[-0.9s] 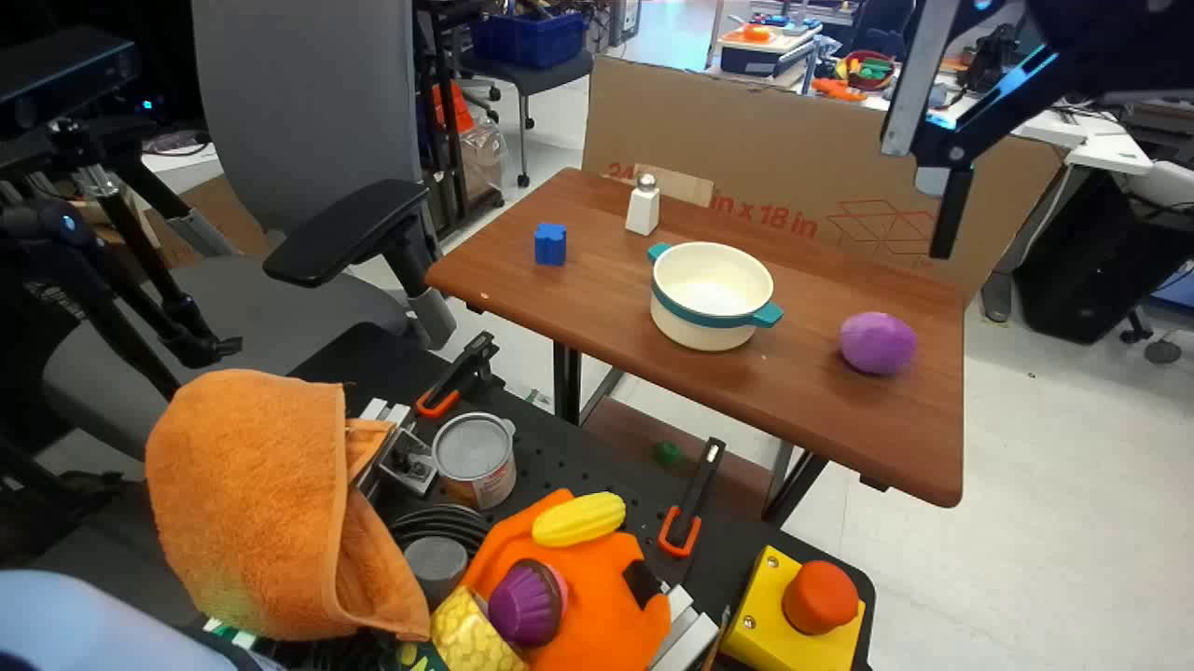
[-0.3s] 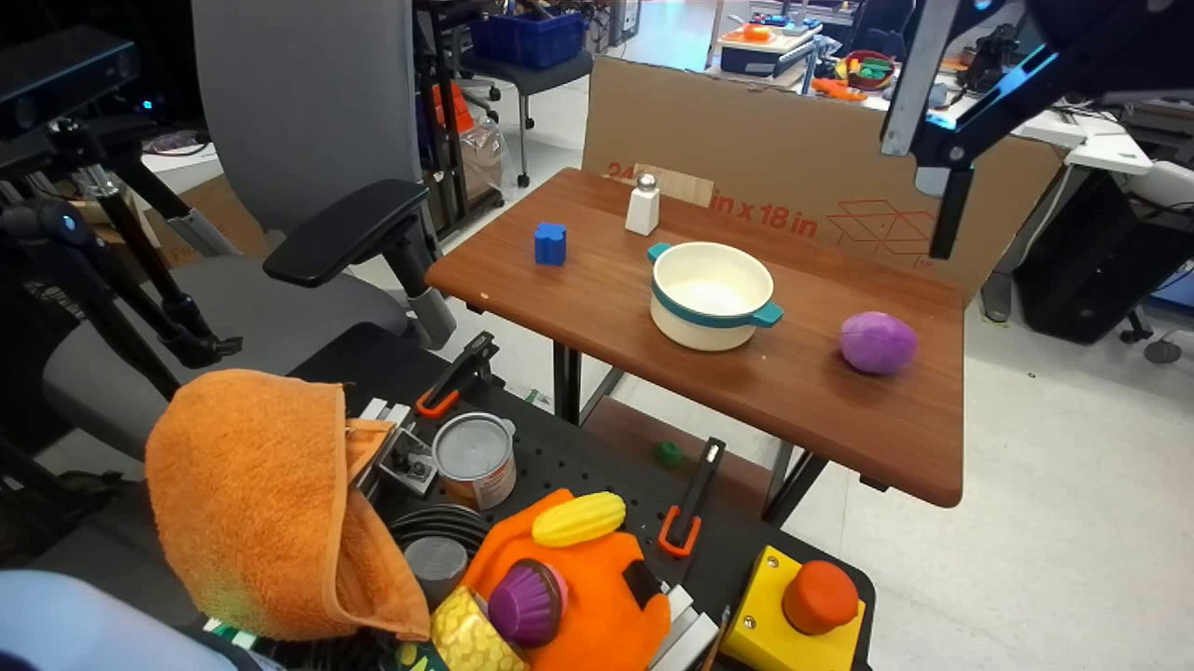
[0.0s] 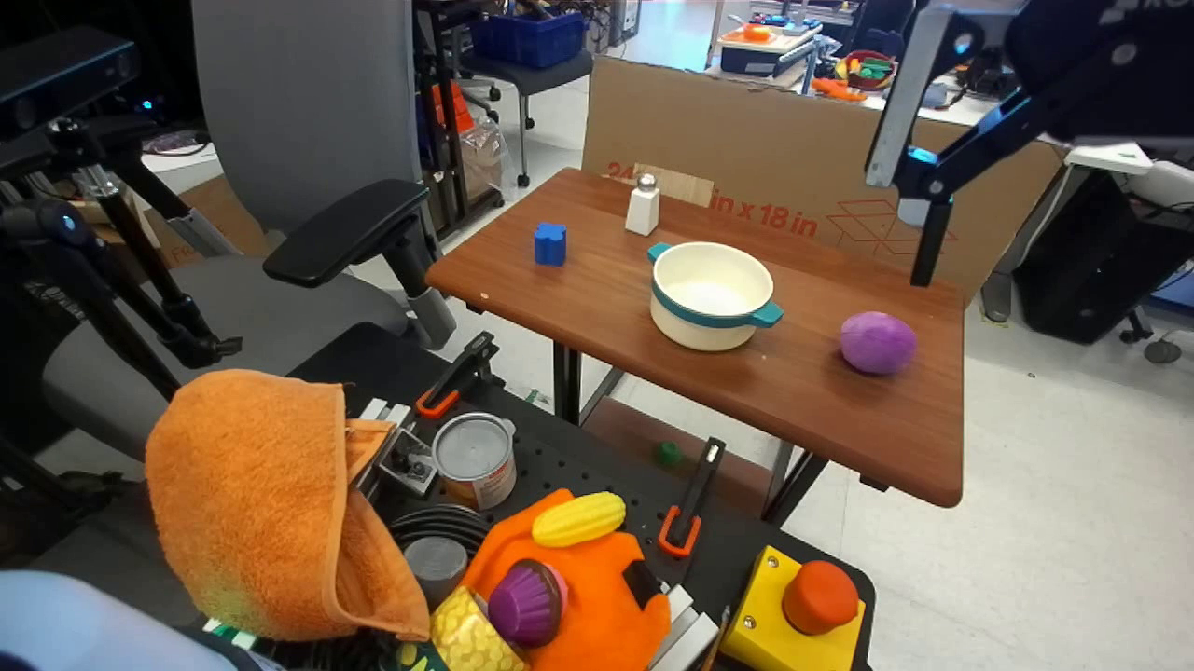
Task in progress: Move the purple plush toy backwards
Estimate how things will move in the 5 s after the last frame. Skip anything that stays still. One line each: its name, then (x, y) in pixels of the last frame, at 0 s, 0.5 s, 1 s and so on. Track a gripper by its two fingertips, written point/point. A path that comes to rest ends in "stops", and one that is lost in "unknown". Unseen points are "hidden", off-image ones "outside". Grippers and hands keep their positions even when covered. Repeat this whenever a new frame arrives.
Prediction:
purple plush toy: (877, 343) (877, 343) (877, 343) (877, 343) (877, 343) (861, 326) (873, 270) (795, 245) (751, 241) (769, 250) (785, 257)
gripper: outside/(938, 282) (1045, 402)/(862, 346) (949, 429)/(830, 372) (934, 361)/(837, 321) (920, 359)/(834, 326) (878, 361)/(834, 344) (859, 313)/(857, 312) (785, 275)/(785, 275) (744, 277)/(736, 274) (784, 270)/(741, 255) (881, 208)/(797, 197)

